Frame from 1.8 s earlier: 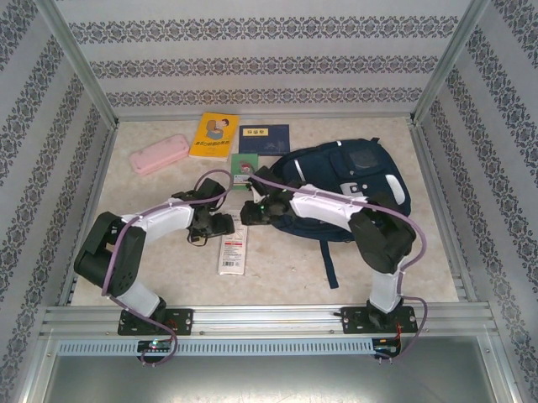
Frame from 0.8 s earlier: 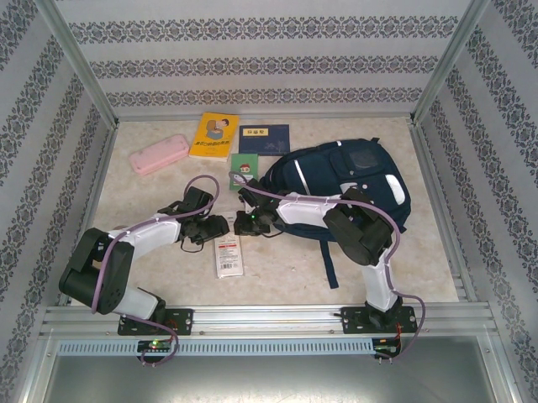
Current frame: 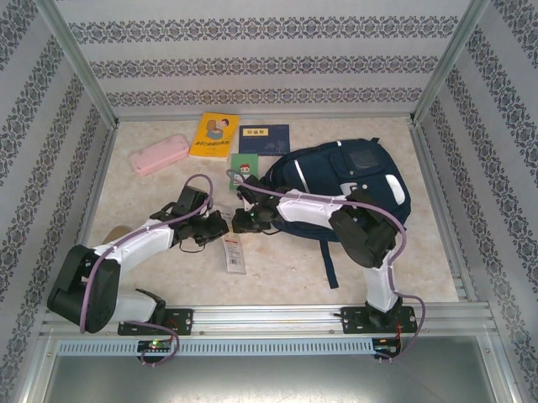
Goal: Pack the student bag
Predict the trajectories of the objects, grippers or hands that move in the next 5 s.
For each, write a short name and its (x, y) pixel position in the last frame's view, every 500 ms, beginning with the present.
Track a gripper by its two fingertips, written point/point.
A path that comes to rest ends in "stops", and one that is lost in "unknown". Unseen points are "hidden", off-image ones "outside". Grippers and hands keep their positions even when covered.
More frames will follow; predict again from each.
white flat packet with barcode: (231, 241) (229, 235) (226, 230) (230, 222) (279, 190) (305, 186) (312, 188) hidden hidden hidden hidden
robot's left gripper: (226, 231)/(227, 231) (225, 221)/(226, 221) (224, 220)/(225, 220) (226, 216)/(227, 215) (269, 185)/(270, 184) (304, 180)/(305, 179) (297, 191)/(313, 186) (266, 176)/(286, 169) (226, 159)/(246, 151) (213, 152)/(230, 143) (211, 139)/(226, 129)
robot's right gripper: (237, 229)/(243, 229) (282, 187)/(296, 186) (291, 203)/(302, 200) (302, 189)/(302, 189) (324, 167)/(325, 167) (326, 172)/(327, 172) (327, 176)/(327, 176) (315, 185)/(316, 185) (293, 203)/(304, 204) (281, 186)/(308, 188) (283, 178)/(311, 181)

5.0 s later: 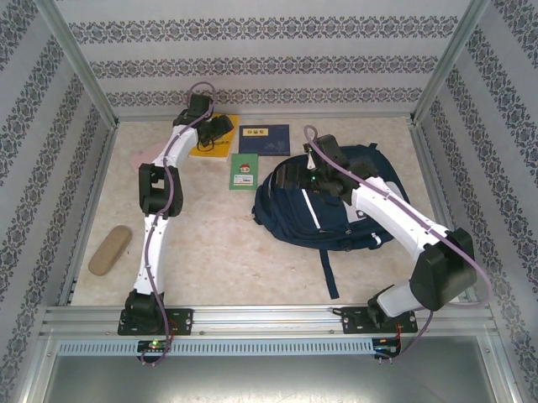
yellow book: (214, 137) (205, 164) (196, 218) (205, 237) (205, 237) (202, 238) (207, 230) (208, 221) (208, 211) (213, 204) (215, 204)
robot's left gripper: (211, 138)/(226, 128) (205, 162)/(220, 152) (194, 217)/(209, 204) (197, 238)/(214, 224) (177, 244)/(194, 231) (179, 250)/(196, 238) (186, 246)/(200, 235) (203, 220)/(209, 213) (203, 219)/(205, 216) (206, 203)/(209, 201) (209, 205)/(212, 203)
robot's right gripper: (283, 178)/(311, 182) (275, 175)/(302, 179) (243, 168)/(269, 170) (234, 187)/(259, 188) (227, 222)/(236, 222) (223, 230)/(230, 230) (222, 228)/(226, 227) (219, 229)/(224, 229) (225, 223)/(236, 222) (279, 187)/(293, 186) (290, 208)/(303, 207)

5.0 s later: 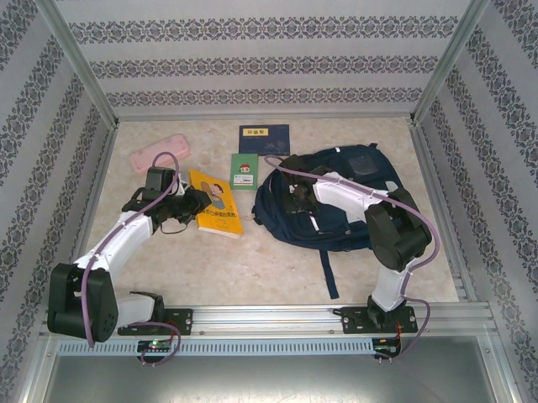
yellow book: (215, 204) (221, 201) (233, 193) (251, 174) (309, 178) hidden hidden hidden hidden hidden hidden
robot's left gripper: (209, 205)/(212, 202) (213, 203)/(215, 200) (220, 204)/(222, 202) (237, 177)/(240, 175) (303, 183)/(305, 181) (339, 185)/(342, 183) (311, 192)/(333, 186) (255, 167)/(277, 159) (243, 162)/(260, 154) (254, 146)/(269, 138) (254, 142)/(268, 133)
robot's right gripper: (293, 208)/(300, 207) (296, 198)/(297, 198) (301, 187)/(302, 187) (313, 174)/(314, 174) (322, 168)/(323, 169) (329, 167)/(330, 167) (330, 170)/(331, 170) (322, 178)/(323, 178) (308, 192)/(308, 193) stops

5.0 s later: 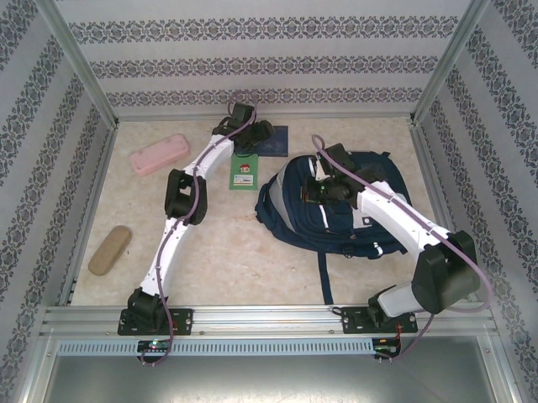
navy notebook with yellow label: (262, 141) (228, 178) (207, 210) (203, 216) (207, 220) (227, 229) (228, 230) (223, 229) (216, 225) stops
small green booklet: (244, 171) (237, 210) (239, 233) (241, 237) (246, 237) (273, 234) stops
navy backpack: (335, 204) (335, 204) (335, 203) (337, 203) (340, 202) (347, 200) stops
robot's left gripper: (254, 142)/(268, 133) (221, 178)/(235, 170) (202, 216)/(217, 205) (180, 196)/(197, 183) (182, 216)/(196, 204) (205, 234)/(221, 222) (190, 228)/(208, 216) (178, 229)/(196, 214) (185, 235)/(203, 222) (189, 238)/(207, 225) (191, 239)/(204, 229)
robot's right gripper: (304, 195)/(305, 195) (300, 196)/(301, 196) (293, 192)/(300, 192) (250, 201)/(257, 200) (234, 229)/(238, 228) (264, 218)/(269, 218) (239, 215)/(246, 214) (219, 216)/(225, 216) (221, 210)/(229, 209) (232, 218)/(239, 217) (228, 219)/(234, 219)

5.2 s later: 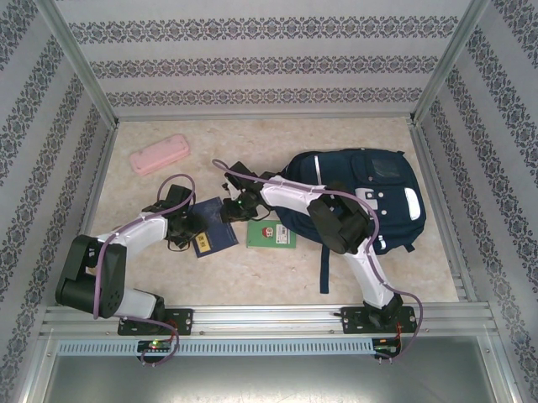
navy notebook with yellow label: (209, 227) (208, 228) (203, 223) (214, 206) (225, 189) (234, 175) (234, 179) (233, 182) (230, 185) (242, 187) (284, 183)
robot's left gripper: (191, 238)/(204, 229) (192, 238)/(201, 231) (195, 236)/(204, 228) (203, 230)/(212, 223) (208, 210)/(221, 196) (226, 189)/(231, 175) (226, 181)/(227, 179) (225, 181)/(226, 179) (221, 184)/(223, 183) (225, 187)/(227, 185) (264, 182)/(265, 180)
robot's right gripper: (225, 221)/(231, 221) (220, 221)/(226, 222) (202, 210)/(207, 213) (221, 222)/(224, 223) (235, 198)/(238, 199) (234, 181)/(236, 183) (232, 185)/(239, 190) (277, 177)/(292, 179) (302, 191)/(316, 191) (307, 193)/(307, 193) (319, 158)/(320, 159)

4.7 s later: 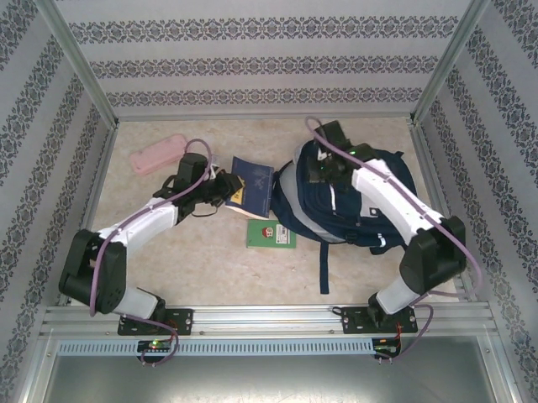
yellow book: hidden hidden (331, 196) (318, 195) hidden hidden hidden hidden hidden hidden hidden
navy notebook with yellow label: (250, 188) (307, 180) hidden hidden hidden hidden hidden hidden hidden hidden hidden
navy backpack: (347, 197) (335, 189) (333, 190) (332, 192) (334, 199) stops
robot's left gripper: (241, 186)/(243, 185) (299, 180)/(301, 179) (336, 188)/(348, 184) (296, 190)/(320, 187) (237, 210)/(261, 205) (224, 218)/(245, 214) (232, 230)/(251, 227) (238, 237)/(255, 233) (240, 236)/(252, 231) (240, 222)/(246, 217) (241, 215)/(249, 209)
robot's right gripper: (315, 174)/(316, 174) (323, 155)/(324, 155) (334, 155)/(335, 155) (326, 164)/(326, 164) (306, 180)/(318, 183) (297, 195)/(314, 196) (285, 248)/(298, 249) (279, 248)/(292, 250) (271, 246)/(284, 247) (268, 245)/(281, 246) (264, 244)/(277, 246)

